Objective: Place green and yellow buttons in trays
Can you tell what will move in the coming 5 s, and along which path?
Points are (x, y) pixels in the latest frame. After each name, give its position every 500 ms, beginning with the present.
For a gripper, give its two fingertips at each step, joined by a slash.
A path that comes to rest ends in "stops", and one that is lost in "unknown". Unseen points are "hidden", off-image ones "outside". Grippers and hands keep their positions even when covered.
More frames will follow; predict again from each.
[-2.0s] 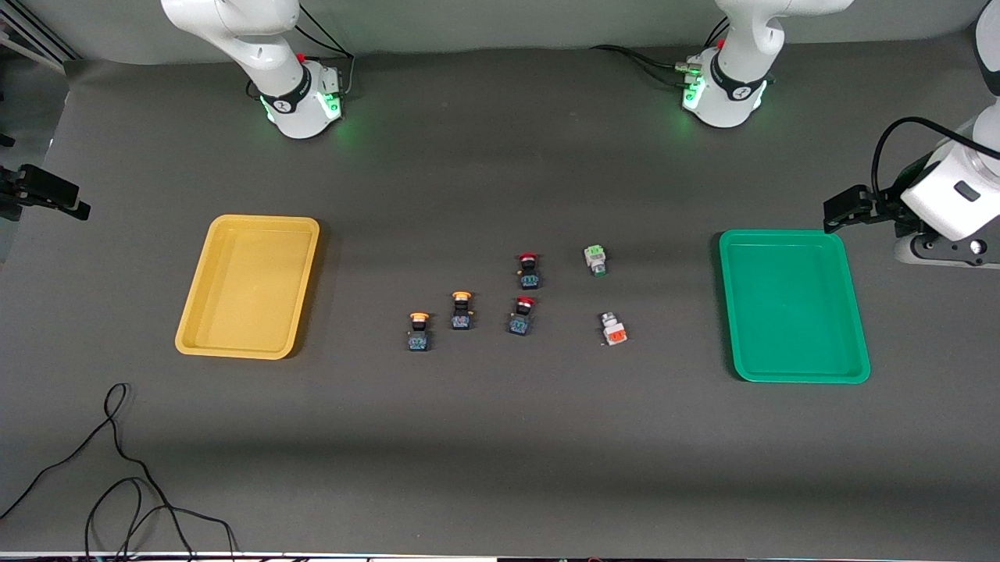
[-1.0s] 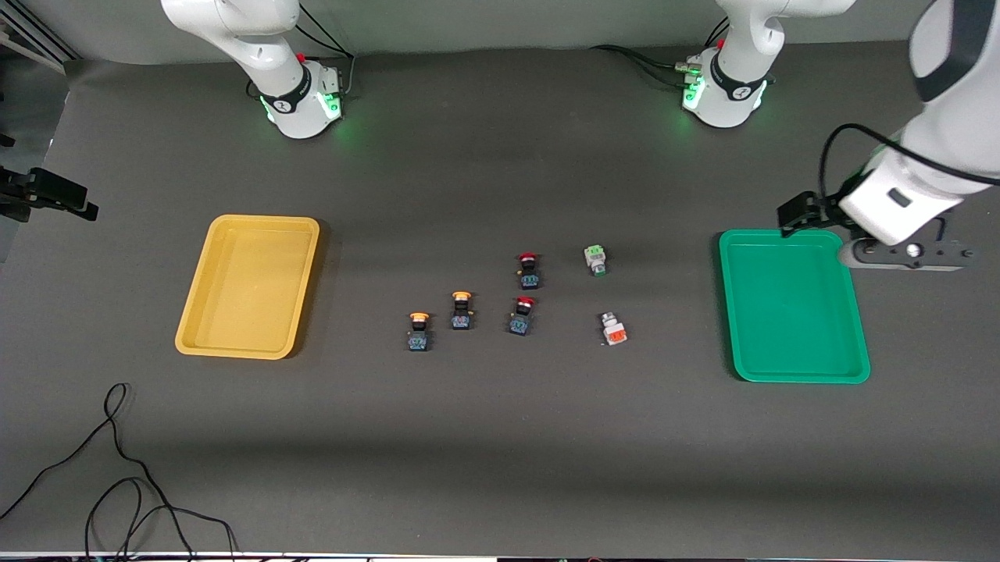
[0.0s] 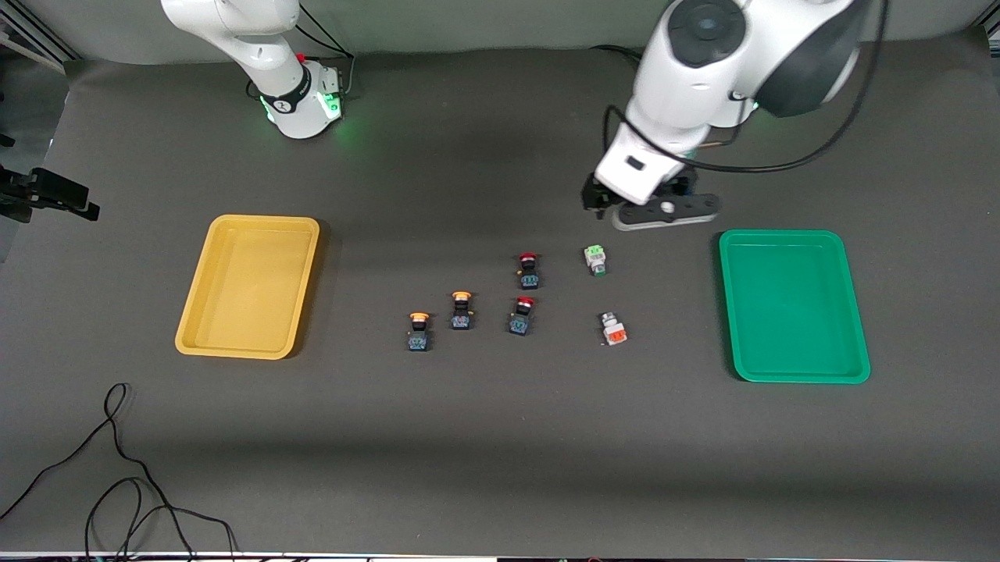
white button with green top: (595, 259) hidden hidden hidden hidden hidden (703, 258) (812, 276) (787, 296) (766, 303) (766, 303)
robot's left gripper: (600, 215)/(656, 207) (584, 232)/(634, 225) (577, 258)/(618, 251) (572, 267)/(610, 259) (584, 265)/(600, 262) (600, 274)/(617, 269) (702, 268)/(724, 263) (811, 283)/(833, 280) (767, 304)/(786, 302) (756, 308)/(793, 305) (813, 303)/(865, 298)
robot's right gripper: (32, 217)/(95, 215) (34, 217)/(96, 215) (37, 217)/(100, 215) (39, 218)/(101, 216) (43, 213)/(105, 210) (59, 212)/(118, 210) (56, 212)/(117, 210) (45, 211)/(108, 208) (38, 192)/(100, 190) (102, 233)/(159, 228) (263, 290)/(316, 287)

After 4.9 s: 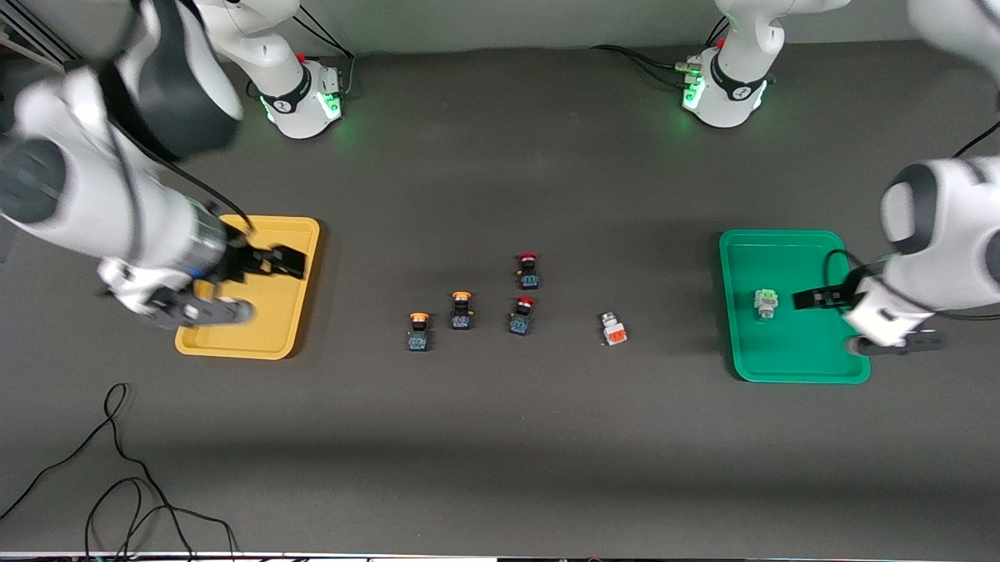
white button with orange top: (612, 328) (612, 328) (612, 328) hidden hidden hidden hidden hidden (681, 307) (815, 293) (828, 300)
yellow-capped black button: (419, 331) (419, 331) (419, 331) (419, 331) (419, 331) (413, 332) (366, 328) (250, 295) (228, 303) (254, 301) (261, 301)
robot's left gripper: (798, 303)/(848, 298) (784, 309)/(837, 303) (653, 303)/(704, 293) (615, 312)/(662, 302) (593, 336)/(634, 325) (587, 336)/(626, 324) (598, 334)/(616, 328) (605, 343)/(622, 337) (677, 311)/(697, 306) (809, 295)/(831, 294) (818, 301)/(838, 302)
robot's right gripper: (244, 276)/(299, 274) (325, 327)/(374, 325) (383, 341)/(428, 340) (401, 344)/(442, 343) (400, 344)/(434, 343) (404, 345)/(421, 345) (349, 346)/(368, 348) (228, 307)/(250, 310) (212, 319)/(232, 320) (242, 313)/(261, 314) (251, 312)/(269, 311)

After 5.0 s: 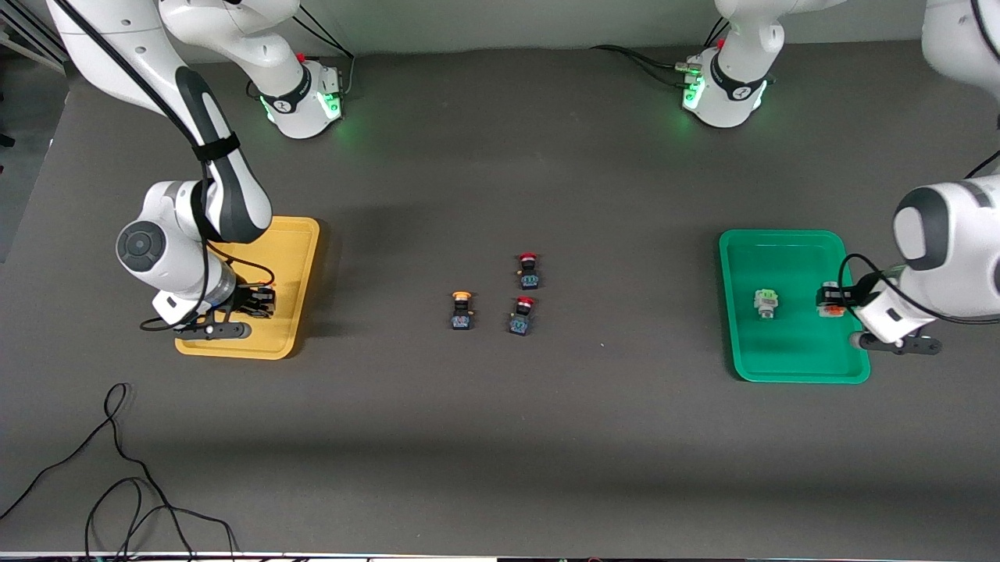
white button with orange top: (830, 300) (807, 301) stops
yellow-capped black button: (461, 311) (461, 311) (461, 311) (461, 311) (461, 311) (461, 311) (465, 311) (447, 317) (312, 315) (216, 308) (220, 311)
robot's left gripper: (820, 300)/(839, 302) (802, 301)/(824, 303) (830, 299)/(877, 303) (888, 259)/(947, 264) (849, 226)/(913, 228) (826, 221)/(890, 222) (828, 222)/(891, 222) (824, 221)/(888, 222) (834, 222)/(899, 222) stops
robot's right gripper: (251, 312)/(269, 311) (254, 311)/(273, 309) (227, 308)/(268, 306) (267, 315)/(310, 317) (381, 317)/(424, 323) (436, 322)/(474, 328) (445, 321)/(471, 325) (441, 332)/(458, 336) (308, 325)/(328, 326) (204, 320)/(223, 318) (218, 322)/(234, 321)

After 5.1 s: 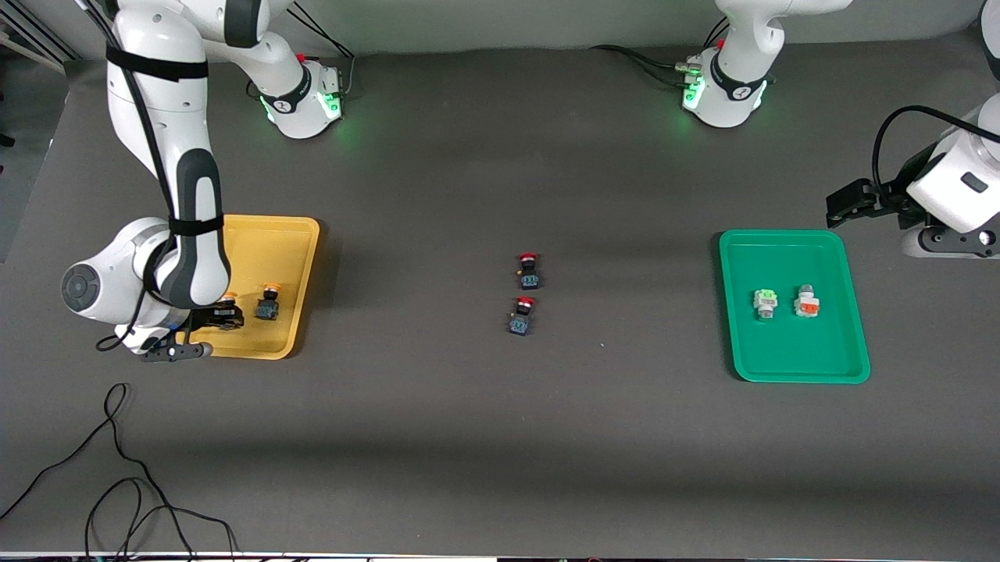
robot's right gripper: (222, 323)/(239, 321) (201, 328)/(240, 322) (113, 296)/(158, 285) (5, 249)/(68, 238) (10, 239)/(71, 231) (16, 238)/(77, 229) (26, 240)/(87, 231) (27, 237)/(87, 226) (18, 232)/(79, 219) (57, 226)/(117, 218) (17, 213)/(84, 208)

